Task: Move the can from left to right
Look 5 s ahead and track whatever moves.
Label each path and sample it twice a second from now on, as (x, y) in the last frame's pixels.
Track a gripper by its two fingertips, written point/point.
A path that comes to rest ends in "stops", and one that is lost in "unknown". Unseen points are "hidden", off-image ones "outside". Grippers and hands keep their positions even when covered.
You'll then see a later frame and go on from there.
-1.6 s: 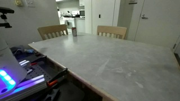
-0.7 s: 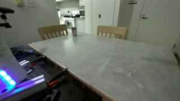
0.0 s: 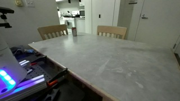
gripper: (80, 2)/(71, 3) (80, 6)/(71, 7) (78, 10)/(70, 10) (76, 13)/(69, 13) (76, 13)/(69, 14) (75, 16)/(68, 17) (74, 22)/(68, 22) (74, 24)/(68, 24) (77, 24)/(71, 25) (77, 26)/(71, 27) (77, 27)/(71, 27)

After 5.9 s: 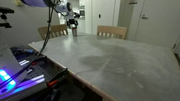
pink soda can: (74, 32) (74, 32) (74, 32) (74, 30) (74, 29) (76, 28) (80, 27) (83, 27) (89, 27) (94, 27) (100, 26)
gripper: (76, 28)/(70, 29) (76, 28)/(71, 29) (76, 28)/(71, 29) (76, 28)/(72, 28) (76, 25)/(72, 25) (77, 24)/(73, 25) (81, 25)/(77, 25) (85, 24)/(81, 24) (90, 23)/(85, 23) (95, 22)/(91, 22) (102, 23)/(98, 23)

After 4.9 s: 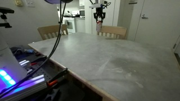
pink soda can: (99, 26) (103, 27) (107, 27) (111, 27) (115, 25) (120, 24) (127, 27) (133, 34) (140, 40) (142, 44) (144, 47)
gripper: (102, 23)/(97, 23) (106, 23)/(101, 23) (109, 23)/(104, 23) (116, 23)/(110, 24) (122, 20)/(116, 20) (122, 19)/(116, 20) (130, 22)/(125, 24) (136, 27)/(131, 29) (144, 34)/(140, 35) (151, 41)/(148, 41) (150, 43)/(150, 42)

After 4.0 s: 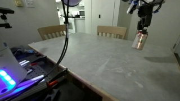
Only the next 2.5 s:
pink soda can: (140, 40) (142, 44) (144, 47) (146, 49) stops
gripper: (144, 34)/(140, 35) (151, 41)/(148, 41) (150, 43)/(150, 42) (145, 44)/(149, 43) (143, 43)/(149, 43) (143, 41)/(150, 40)

